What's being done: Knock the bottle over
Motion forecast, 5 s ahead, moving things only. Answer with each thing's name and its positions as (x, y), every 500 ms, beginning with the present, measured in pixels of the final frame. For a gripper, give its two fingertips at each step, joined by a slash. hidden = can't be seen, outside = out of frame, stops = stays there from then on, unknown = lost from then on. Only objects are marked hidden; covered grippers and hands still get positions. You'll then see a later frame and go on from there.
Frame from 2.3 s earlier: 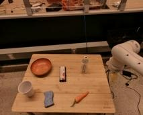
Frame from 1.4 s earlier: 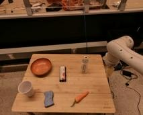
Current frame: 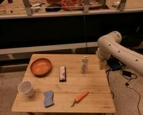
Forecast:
robot's right gripper: (100, 70)/(96, 56) (98, 69)/(94, 56) (97, 69)/(92, 55) (95, 68)/(90, 55) (95, 68)/(89, 55) (95, 68)/(89, 55) (94, 69)/(88, 56) (94, 69)/(87, 56) (94, 69)/(87, 57) (94, 70)/(86, 58) (94, 70)/(86, 58)

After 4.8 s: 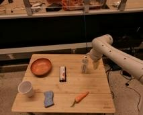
clear plastic bottle with white cap: (84, 65) (84, 65) (84, 65) (84, 65) (83, 65) (83, 66) (82, 66) (82, 66) (81, 66) stops
robot's right gripper: (94, 70)/(86, 58) (93, 70)/(85, 59) (93, 70)/(85, 59) (93, 71)/(84, 59) (92, 71)/(83, 60) (92, 71)/(82, 60) (91, 71)/(81, 61) (91, 71)/(80, 61) (90, 72)/(79, 61) (89, 72)/(78, 62) (87, 71)/(78, 63)

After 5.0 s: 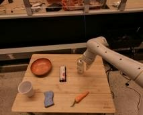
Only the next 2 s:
clear plastic bottle with white cap: (80, 66) (85, 68) (83, 68) (80, 69) (78, 70)
robot's right gripper: (87, 71)/(78, 63) (84, 71)/(78, 66) (80, 69)/(79, 68) (78, 71)/(77, 70) (75, 73)/(74, 72)

